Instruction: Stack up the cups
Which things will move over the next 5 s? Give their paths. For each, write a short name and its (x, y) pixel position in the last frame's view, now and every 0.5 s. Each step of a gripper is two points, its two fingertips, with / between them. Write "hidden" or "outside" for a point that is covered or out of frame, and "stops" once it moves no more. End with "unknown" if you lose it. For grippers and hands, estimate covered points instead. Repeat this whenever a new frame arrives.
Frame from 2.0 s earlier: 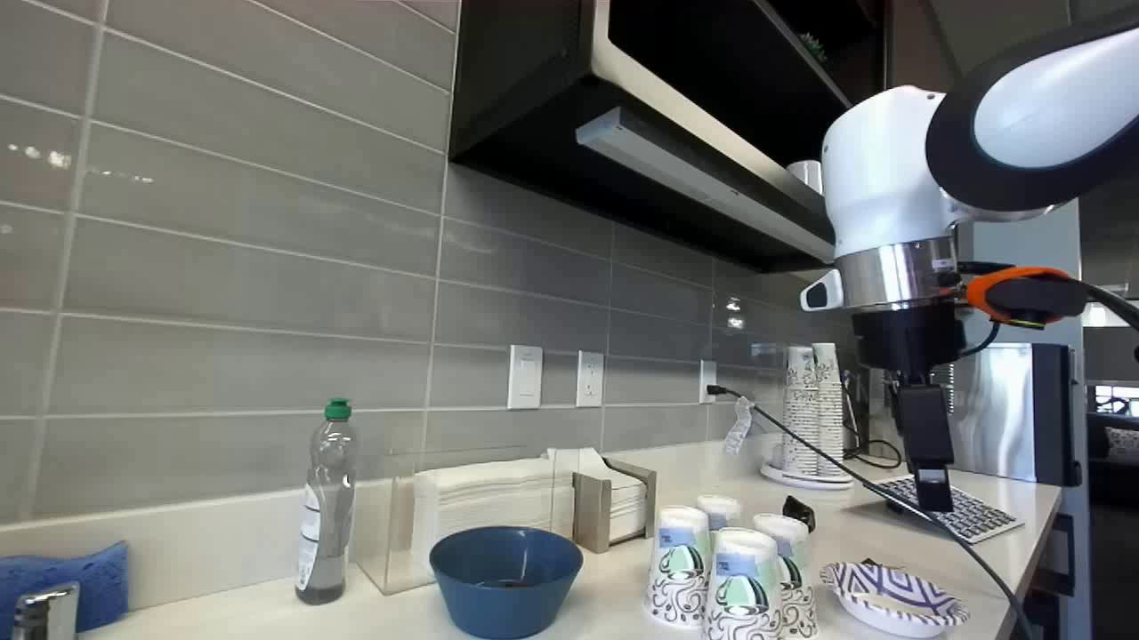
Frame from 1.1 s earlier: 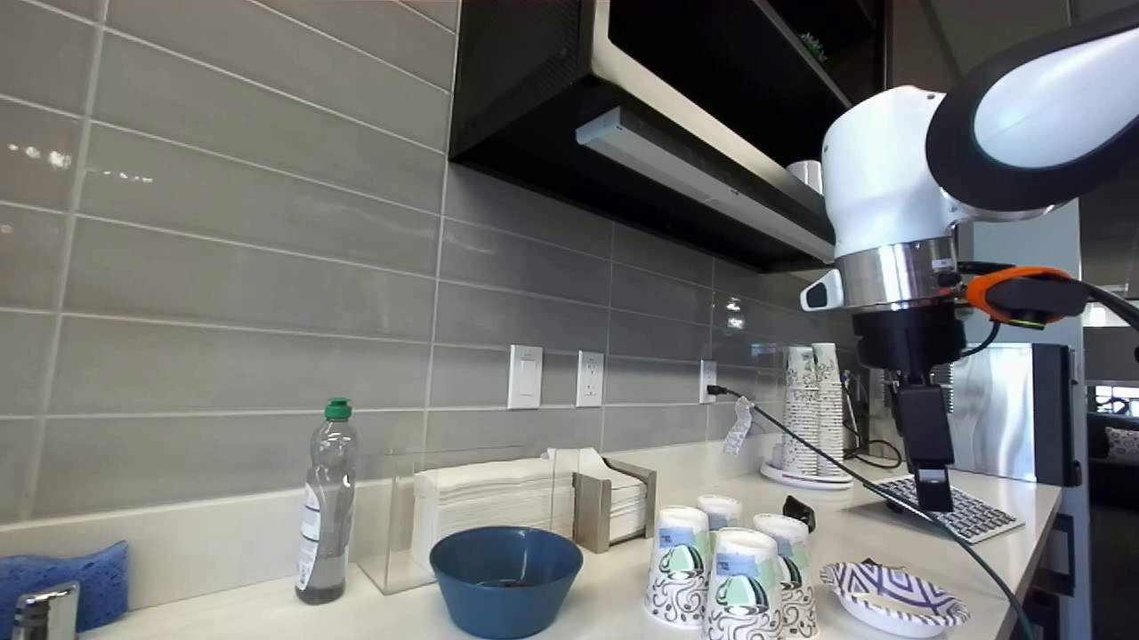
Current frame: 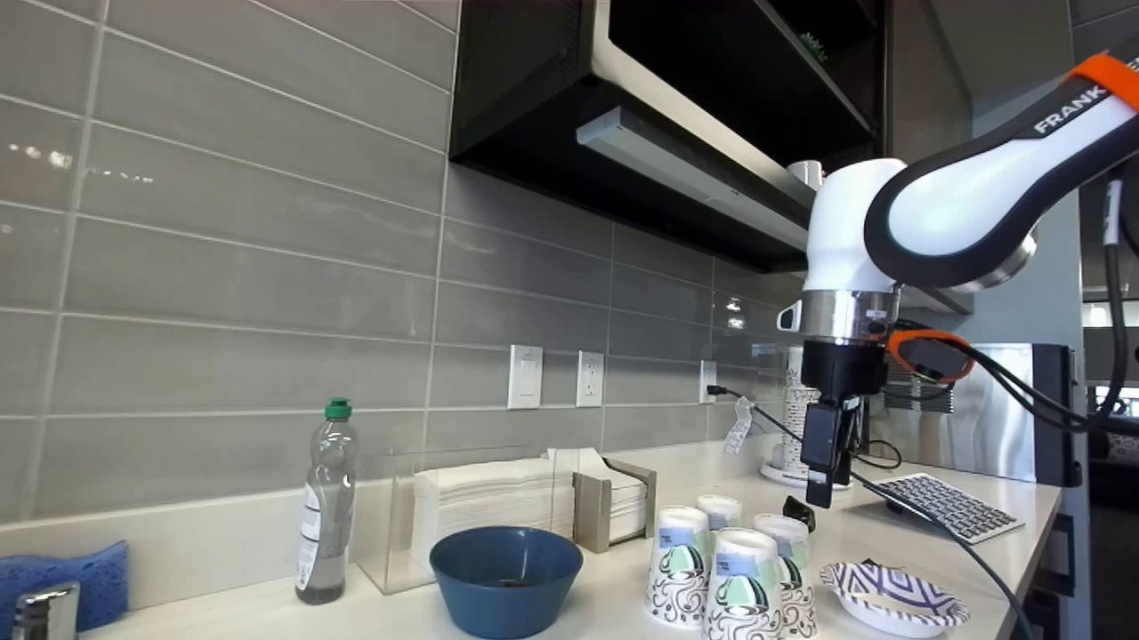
patterned paper cup: (781, 576) (781, 576) (783, 576) (785, 576) (787, 576) (809, 514) (795, 459) (767, 459) (755, 473) (749, 487) (749, 495)
gripper: (838, 482)/(819, 503) (808, 503)/(786, 525) (797, 505)/(773, 528) (784, 520)/(765, 539) (788, 519)/(771, 536) (811, 463)/(797, 480) (798, 402)/(786, 417) (768, 399)/(756, 411) (758, 418)/(747, 429) (749, 430)/(739, 442) (748, 437)/(738, 449)

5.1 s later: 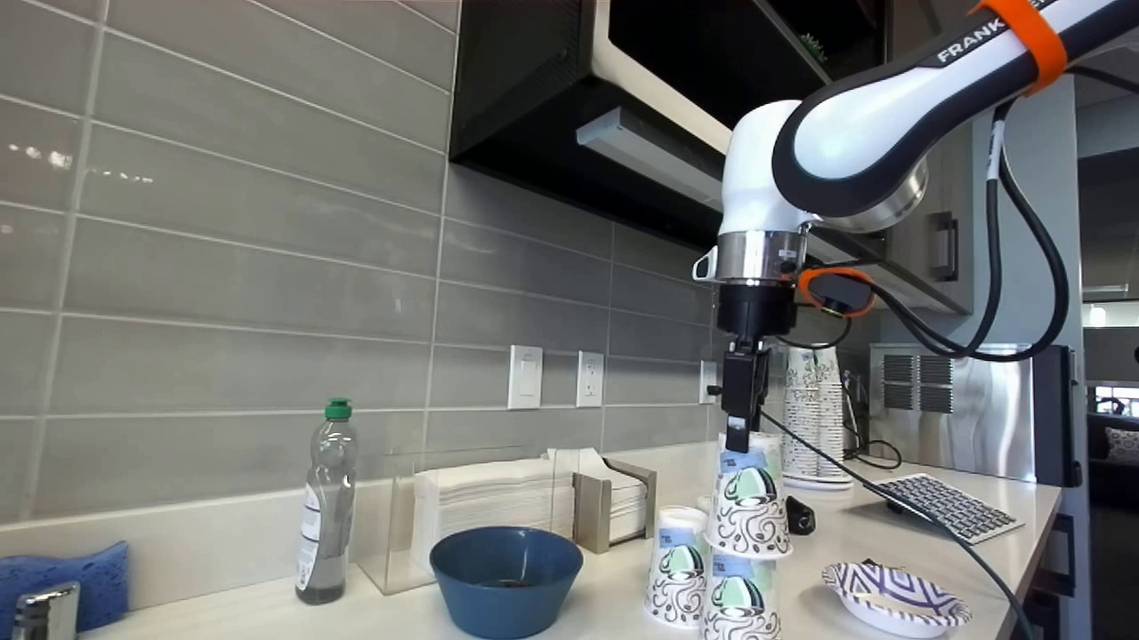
patterned paper cup: (749, 496) (747, 526) (744, 557) (742, 585) stops
patterned paper cup: (680, 567) (680, 567) (680, 567) (680, 567) (680, 567) (680, 567) (680, 567) (680, 567) (671, 564) (667, 550) (657, 505)
gripper: (749, 436)/(738, 450) (748, 427)/(734, 444) (738, 427)/(724, 444) (723, 440)/(702, 453) (704, 477)/(674, 490) (709, 491)/(678, 505) (705, 500)/(673, 515) (700, 509)/(670, 524) (678, 516)/(664, 523) (655, 512)/(655, 512) (646, 471)/(646, 471)

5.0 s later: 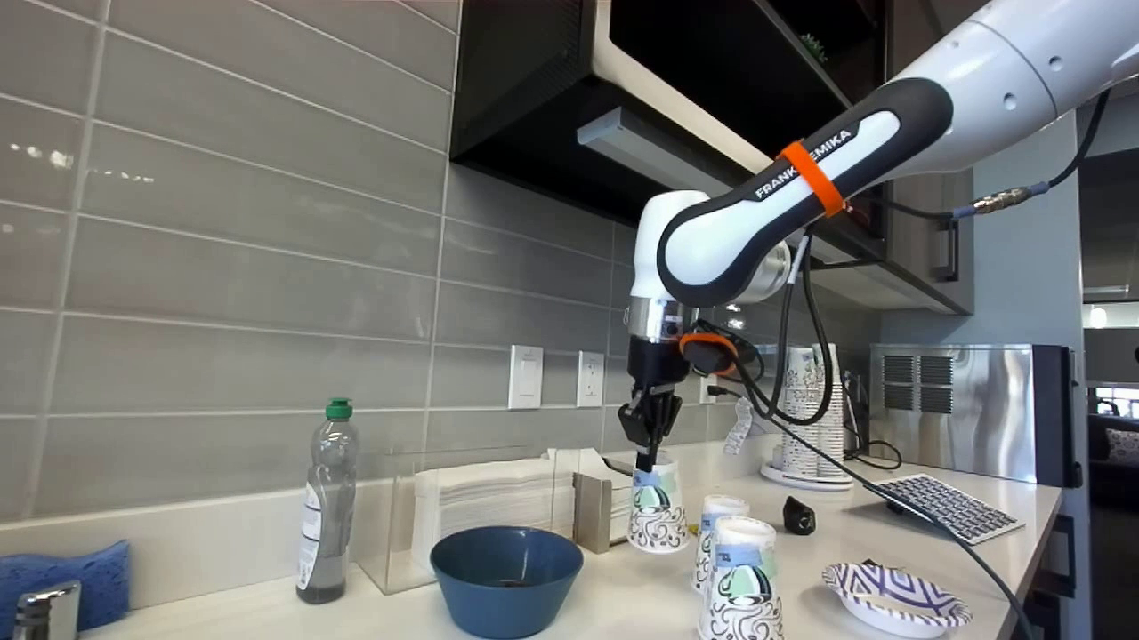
patterned paper cup: (657, 505) (691, 470) (726, 436) (737, 462) (732, 470) (730, 527) (730, 540) stops
gripper: (646, 471)/(646, 471) (677, 403)/(677, 403) (714, 402)/(713, 402) (726, 424)/(725, 424) (723, 431)/(723, 431) (734, 438)/(720, 442) (740, 460)/(708, 469) (745, 499)/(711, 512) (754, 528)/(721, 546) (757, 550)/(726, 568) (747, 547)/(723, 561)

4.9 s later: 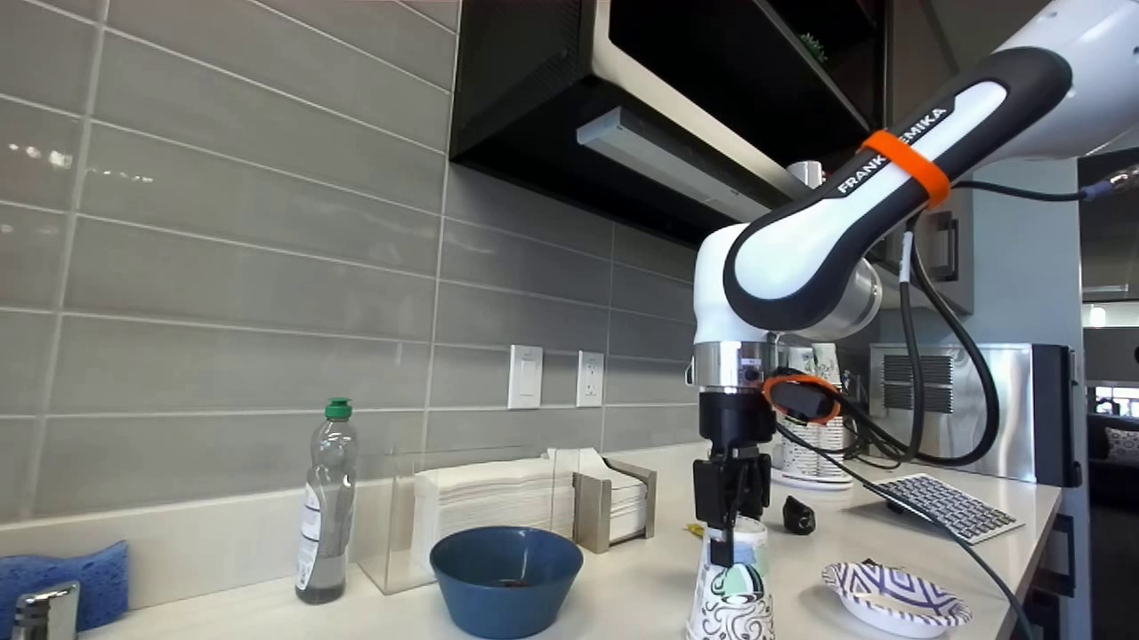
patterned paper cup: (733, 585) (731, 520) (754, 444) (749, 441) (743, 437) (737, 445) (729, 464) (721, 483) (700, 497) (690, 527) (690, 530)
patterned paper cup: (731, 597) (730, 532) (752, 455) (747, 451) (743, 447) (736, 453) (728, 473) (719, 492) (700, 506) (690, 538) (690, 540)
patterned paper cup: (730, 540) (730, 540) (730, 540) (730, 540) (730, 540) (727, 541) (723, 542) (718, 544) (700, 550) (690, 553) (690, 553)
patterned paper cup: (730, 549) (730, 549) (730, 549) (730, 549) (730, 549) (727, 550) (723, 551) (718, 553) (700, 559) (690, 562) (690, 562)
gripper: (749, 551)/(725, 565) (746, 487)/(721, 496) (773, 409)/(751, 415) (772, 392)/(749, 397) (764, 406)/(742, 411) (753, 416)/(732, 422) (747, 427)/(726, 434) (737, 455)/(717, 462) (715, 467)/(695, 474) (710, 452)/(684, 461) (728, 414)/(701, 420)

